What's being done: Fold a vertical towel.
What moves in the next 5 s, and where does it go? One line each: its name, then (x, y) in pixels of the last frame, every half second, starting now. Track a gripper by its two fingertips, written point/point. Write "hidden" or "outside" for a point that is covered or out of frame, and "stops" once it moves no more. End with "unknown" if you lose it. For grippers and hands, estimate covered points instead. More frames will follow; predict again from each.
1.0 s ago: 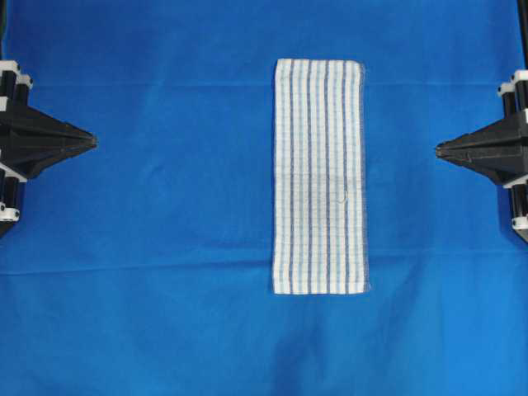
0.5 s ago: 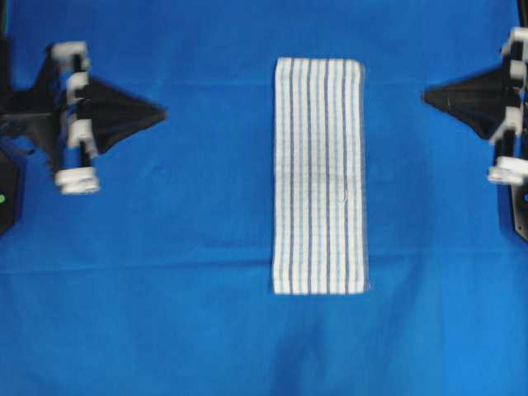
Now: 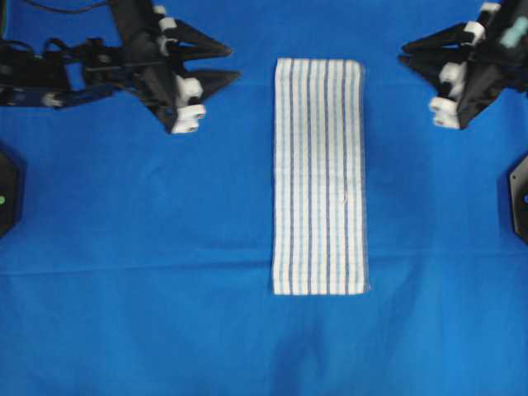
blue and white striped towel: (319, 177) (319, 177) (319, 177) (320, 173) (318, 153) (318, 144) (320, 143) (320, 181) (320, 191) (319, 199) (319, 199)
robot's left gripper: (230, 48)/(242, 79) (261, 40)/(281, 79) (277, 46)/(296, 80) (285, 63)/(288, 69) (289, 39)/(293, 46) (296, 33)/(299, 39) (284, 41)/(287, 49) (282, 121)/(284, 130) (283, 192)/(283, 201) (281, 224)/(280, 233) (281, 226)/(280, 235)
robot's right gripper: (393, 69)/(409, 41) (360, 74)/(383, 39) (351, 79)/(373, 47) (355, 69)/(365, 55) (351, 47)/(361, 33) (351, 32)/(361, 18) (365, 39)/(375, 22) (374, 127)/(380, 108) (377, 203)/(379, 185) (371, 233)/(373, 214) (369, 234)/(372, 215)

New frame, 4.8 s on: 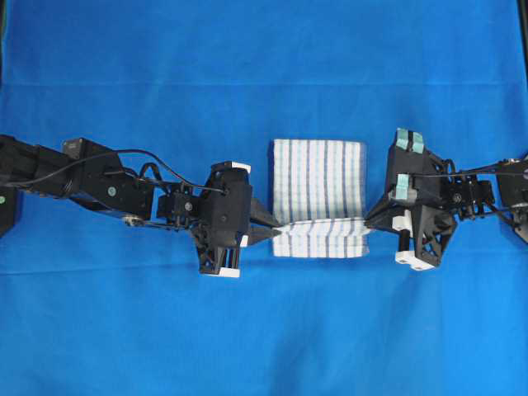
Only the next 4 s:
robot's left gripper: (280, 226)/(279, 235) (282, 224)/(280, 239) (279, 203)/(273, 256) (249, 182)/(240, 243) (166, 152)/(156, 219) (83, 146)/(71, 211) (72, 149)/(60, 211) stops
robot's right gripper: (370, 233)/(372, 215) (367, 249)/(372, 202) (365, 256)/(367, 207) (394, 238)/(389, 180) (461, 204)/(457, 140) (481, 196)/(477, 135) (477, 193)/(474, 133) stops

